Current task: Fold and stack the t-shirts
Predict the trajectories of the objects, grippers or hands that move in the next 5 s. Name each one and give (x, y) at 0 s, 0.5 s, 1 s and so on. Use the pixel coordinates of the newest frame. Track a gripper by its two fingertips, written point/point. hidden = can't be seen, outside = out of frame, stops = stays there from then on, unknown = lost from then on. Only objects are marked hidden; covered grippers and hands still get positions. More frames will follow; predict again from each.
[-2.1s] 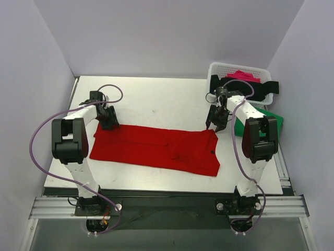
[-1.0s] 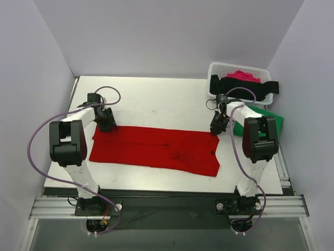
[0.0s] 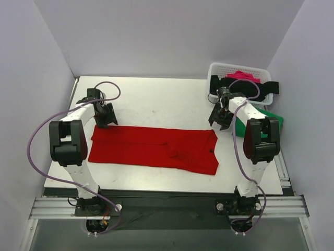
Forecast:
robot's left gripper: (108, 127)/(118, 123) (135, 123)/(144, 123) (164, 150)/(172, 151) (163, 153)/(171, 153) (165, 154)/(172, 155) (168, 153)/(174, 154) (171, 154)/(171, 154) stops
robot's right gripper: (212, 125)/(219, 129) (200, 138)/(206, 139) (196, 165)/(202, 166) (194, 163)/(199, 164) (192, 161)/(196, 162) (192, 161)/(196, 162) (192, 161)/(196, 162) (192, 161)/(197, 162) (193, 161)/(199, 162) (192, 166)/(196, 167) (193, 169)/(193, 169)

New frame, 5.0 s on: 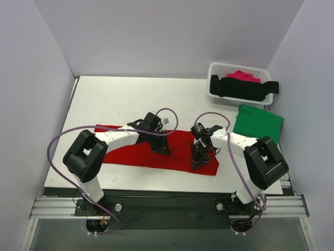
red t-shirt: (157, 150) (155, 151) (155, 151) (155, 152) (155, 152) (155, 147) (154, 140) (154, 140) (154, 140) (154, 138) (154, 136)
robot's left gripper: (169, 154)/(170, 154) (166, 156)/(167, 156) (160, 159)/(168, 158) (154, 146)/(164, 144) (141, 135)/(150, 132) (132, 137)/(142, 134) (128, 134)/(139, 131) (129, 135)/(140, 132) (130, 138)/(140, 135) (132, 141)/(142, 138) (132, 138)/(143, 135)
robot's right gripper: (193, 169)/(193, 169) (193, 171)/(193, 171) (190, 174)/(194, 174) (192, 159)/(199, 160) (194, 147)/(202, 148) (194, 134)/(201, 135) (190, 118)/(197, 119) (188, 114)/(196, 115) (186, 138)/(194, 139) (187, 136)/(194, 138) (186, 118)/(193, 120)

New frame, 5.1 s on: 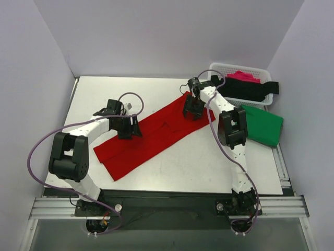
red t-shirt: (154, 136) (154, 136) (159, 138) (164, 143) (164, 143) (164, 143) (164, 140) (163, 138) stops
robot's left gripper: (131, 138)/(142, 135) (131, 145)/(141, 143) (142, 151)/(152, 148) (149, 158)/(161, 154) (153, 149)/(165, 147) (152, 145)/(164, 143) (142, 138)/(153, 135) (137, 138)/(149, 135) (118, 153)/(130, 150) (111, 164)/(123, 159) (113, 163)/(125, 159)
robot's right gripper: (185, 117)/(192, 119) (184, 116)/(191, 118) (187, 117)/(193, 119) (191, 115)/(198, 116) (191, 113)/(198, 115) (190, 121)/(197, 123) (188, 125)/(195, 127) (185, 114)/(192, 117) (184, 108)/(191, 111) (166, 163)/(173, 162) (152, 185)/(159, 184)

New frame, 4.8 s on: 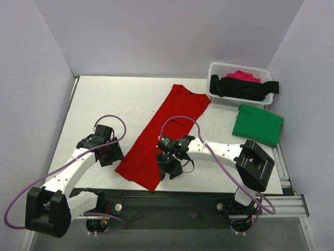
red t-shirt: (163, 137) (163, 137) (163, 137) (163, 137) (166, 138) (172, 139) (173, 139) (173, 139) (174, 139) (174, 141) (174, 144)
robot's left gripper: (111, 163)/(123, 159) (116, 164)/(130, 161) (117, 164)/(131, 163) (117, 164)/(131, 163) (119, 164)/(132, 163) (131, 176)/(141, 175) (133, 184)/(142, 183) (136, 184)/(141, 183) (140, 184)/(142, 183) stops
robot's right gripper: (162, 180)/(169, 179) (147, 192)/(153, 192) (150, 191)/(156, 191) (153, 190)/(156, 190) (161, 193)/(161, 193) (178, 189)/(178, 189) (183, 189)/(183, 189) (184, 190)/(184, 191) (185, 191)/(185, 191) (186, 194)/(187, 194) (185, 199)/(185, 199)

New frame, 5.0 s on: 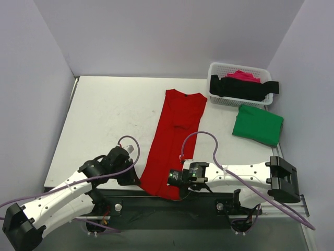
red t-shirt: (174, 144) (176, 141) (177, 133) (178, 130) (179, 127) stops
robot's left gripper: (139, 182)/(140, 182) (143, 173)/(144, 173) (148, 153)/(149, 153) (158, 134)/(158, 134) (159, 121)/(160, 121) (160, 123)/(160, 123) (152, 124)/(162, 120) (148, 144)/(156, 142) (150, 147)/(156, 146) (151, 150)/(157, 149) (149, 154)/(156, 153)
robot's right gripper: (185, 200)/(185, 200) (185, 189)/(185, 189) (192, 164)/(192, 165) (198, 146)/(198, 146) (200, 133)/(200, 133) (200, 131)/(200, 131) (195, 125)/(203, 127) (176, 132)/(183, 133) (172, 129)/(179, 130) (178, 117)/(184, 119) (188, 120)/(195, 122)

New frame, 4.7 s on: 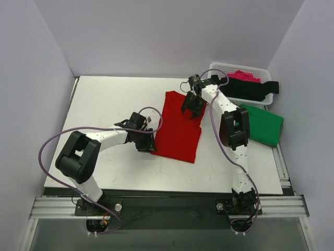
red t-shirt: (179, 127) (179, 127) (179, 127) (179, 127) (179, 127) (179, 127) (179, 127) (179, 127) (180, 128) (180, 131) (179, 140)
robot's left gripper: (150, 151)/(157, 150) (148, 155)/(155, 154) (147, 156)/(153, 154) (146, 155)/(153, 153) (147, 153)/(154, 152) (149, 151)/(154, 150) (150, 152)/(154, 152) (154, 153)/(154, 153) (152, 154)/(152, 154) (152, 155)/(152, 155) (149, 161)/(149, 161)
robot's right gripper: (183, 114)/(189, 117) (192, 128)/(199, 131) (189, 156)/(195, 158) (191, 160)/(196, 162) (192, 162)/(194, 163) (192, 162)/(193, 163) (192, 162)/(193, 163) (192, 162)/(193, 163) (194, 163)/(194, 164) (196, 165)/(197, 165) (196, 173)/(197, 173)

